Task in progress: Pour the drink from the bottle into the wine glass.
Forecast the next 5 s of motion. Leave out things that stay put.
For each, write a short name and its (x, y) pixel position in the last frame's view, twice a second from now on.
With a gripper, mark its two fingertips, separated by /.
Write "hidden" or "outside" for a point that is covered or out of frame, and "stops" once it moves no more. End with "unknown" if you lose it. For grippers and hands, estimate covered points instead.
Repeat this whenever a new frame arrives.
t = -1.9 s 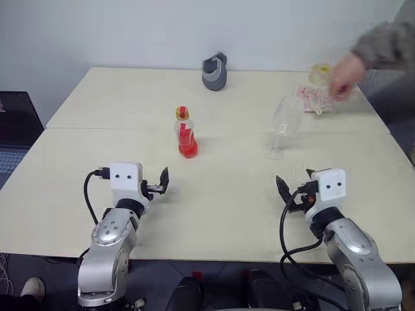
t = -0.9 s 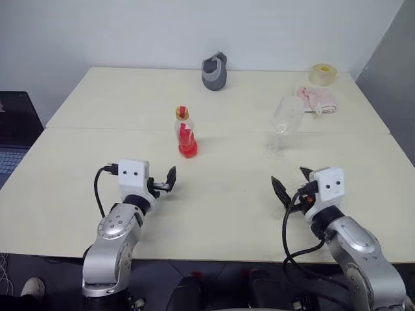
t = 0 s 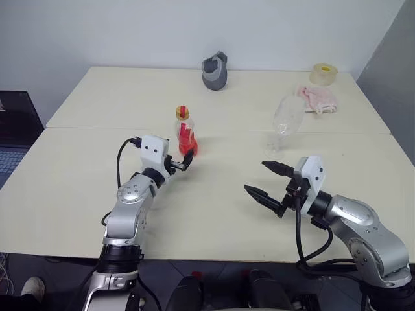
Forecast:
plastic bottle of red drink: (186, 135) (186, 135) (186, 135) (187, 135) (188, 135) (202, 138) (219, 146) (220, 145) (220, 158) (217, 175) (212, 172)
yellow bottle cap with red tape: (183, 113) (183, 113) (183, 113) (183, 113) (182, 113) (201, 114) (221, 122) (222, 120) (218, 132) (211, 149) (206, 148)
left gripper: (163, 142)/(193, 148) (169, 133)/(198, 139) (171, 130)/(200, 135) (174, 127)/(199, 132) (177, 125)/(197, 128) (196, 126)/(213, 134) (215, 133)/(232, 144) (217, 132)/(233, 143) (221, 146)/(234, 156) (221, 163)/(231, 175) (213, 160)/(226, 172)
right gripper: (244, 185)/(261, 162) (246, 187)/(264, 165) (247, 192)/(267, 168) (246, 185)/(266, 162) (245, 178)/(265, 155) (226, 132)/(249, 114) (211, 120)/(231, 105) (213, 120)/(226, 110) (209, 135)/(215, 124) (211, 157)/(215, 136) (209, 157)/(218, 130)

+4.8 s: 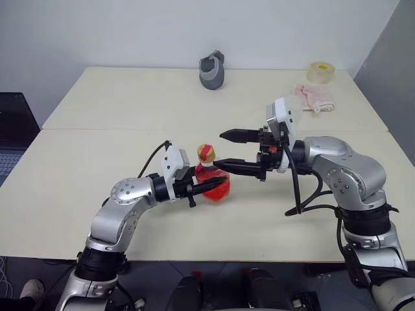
plastic bottle of red drink: (213, 178) (211, 164) (210, 152) (212, 152) (212, 153) (209, 170) (199, 172) (200, 160) (207, 150) (208, 153) (208, 154)
yellow bottle cap with red tape: (206, 153) (206, 140) (207, 130) (208, 129) (208, 130) (206, 144) (194, 146) (195, 134) (203, 125) stops
left gripper: (216, 165)/(228, 178) (209, 152)/(224, 163) (205, 140)/(222, 151) (206, 140)/(223, 150) (207, 142)/(224, 152) (211, 157)/(224, 168) (201, 160)/(214, 170) (201, 147)/(214, 157) (205, 137)/(220, 147) (207, 140)/(222, 151) (207, 142)/(221, 152)
right gripper: (213, 163)/(219, 135) (203, 147)/(216, 122) (194, 134)/(213, 111) (193, 130)/(212, 113) (195, 129)/(204, 120) (193, 146)/(198, 136) (212, 156)/(217, 137) (208, 140)/(218, 119) (195, 126)/(210, 106) (194, 129)/(209, 110) (194, 131)/(208, 111)

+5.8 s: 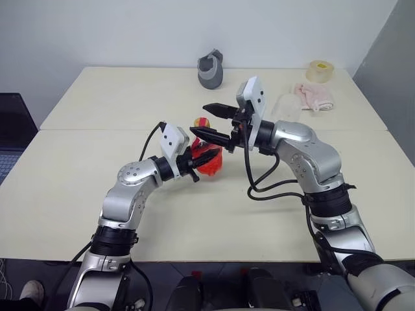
plastic bottle of red drink: (207, 152) (207, 152) (207, 152) (207, 152) (207, 152) (205, 156) (203, 160) (202, 167) (213, 165) (211, 163) (162, 134)
yellow bottle cap with red tape: (202, 125) (202, 125) (202, 125) (202, 125) (202, 126) (200, 130) (226, 133) (255, 165) (287, 179) (286, 181) hidden
left gripper: (206, 139)/(220, 149) (206, 139)/(220, 149) (206, 139)/(220, 149) (206, 139)/(220, 150) (206, 140)/(220, 150) (205, 144)/(219, 154) (204, 149)/(218, 159) (204, 155)/(217, 166) (214, 154)/(227, 165) (212, 152)/(226, 161) (155, 123)/(172, 127)
right gripper: (189, 128)/(202, 107) (193, 129)/(205, 108) (196, 130)/(208, 108) (192, 132)/(204, 111) (193, 126)/(198, 116) (192, 130)/(196, 119) (218, 134)/(222, 124) (248, 167)/(254, 158) (280, 177)/(292, 174) (277, 169)/(304, 163) (230, 164)/(250, 144)

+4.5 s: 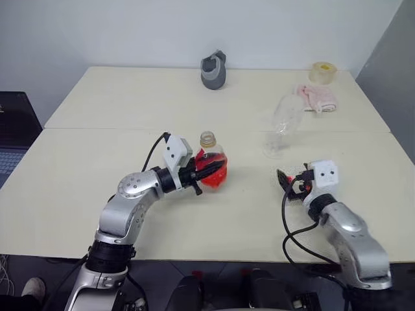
plastic bottle of red drink: (211, 163) (162, 134) (139, 124) (143, 133) (143, 133) (143, 133) (143, 133) (143, 133) (139, 134) (138, 134) (143, 133)
clear wine glass: (284, 126) (284, 126) (284, 126) (284, 126) (284, 126) (284, 126) (284, 126) (284, 125) (272, 122) (237, 121) (211, 130)
left gripper: (212, 152)/(226, 161) (155, 123)/(172, 127) (127, 118)/(148, 119) (128, 130)/(155, 131) (121, 150)/(154, 150) (184, 172)/(205, 190) (201, 166)/(218, 189) (199, 164)/(216, 186) (193, 167)/(211, 188) (163, 181)/(187, 196) (134, 187)/(163, 195)
right gripper: (277, 169)/(304, 163) (230, 164)/(250, 144) (205, 161)/(224, 136) (204, 161)/(223, 137) (209, 167)/(228, 144) (252, 162)/(276, 151) (265, 146)/(290, 141) (267, 140)/(284, 138) (260, 137)/(270, 135) (228, 140)/(238, 137) (206, 152)/(217, 145)

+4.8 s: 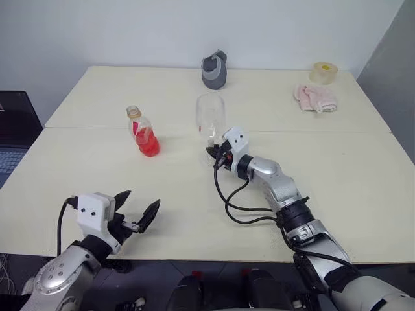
plastic bottle of red drink: (143, 133) (143, 133) (143, 133) (143, 133) (143, 133) (143, 133) (148, 132) (172, 103) (179, 94) (180, 92) (177, 89)
clear wine glass: (211, 127) (211, 134) (211, 137) stops
left gripper: (131, 190)/(160, 199) (140, 181)/(168, 190) (131, 168)/(161, 172) (122, 150)/(153, 150) (125, 137)/(156, 138) (132, 129)/(162, 131) (138, 123)/(159, 125) (168, 93)/(184, 99) (176, 83)/(189, 95) (177, 79)/(187, 96) (182, 76)/(185, 93)
right gripper: (206, 148)/(215, 144) (206, 158)/(221, 146) (220, 176)/(236, 156) (224, 183)/(240, 158) (221, 182)/(238, 156) (221, 181)/(238, 157) (222, 179)/(239, 155) (221, 155)/(241, 133) (220, 140)/(242, 120) (220, 130)/(242, 111) (218, 129)/(240, 110)

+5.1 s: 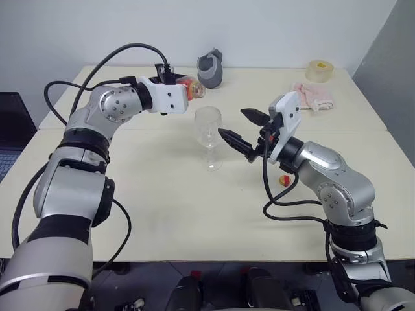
plastic bottle of red drink: (177, 88) (171, 86) (171, 87) (171, 84) (171, 81) (171, 78) (169, 77) (168, 76) (167, 73) (168, 69) (173, 61)
left gripper: (184, 76)/(185, 93) (182, 74)/(180, 91) (185, 78)/(180, 93) (186, 75)/(179, 91) (187, 73)/(179, 88) (186, 70)/(179, 86) (185, 69)/(178, 85) (184, 67)/(176, 83) (184, 64)/(176, 80) (185, 61)/(178, 77) (175, 51)/(182, 68)

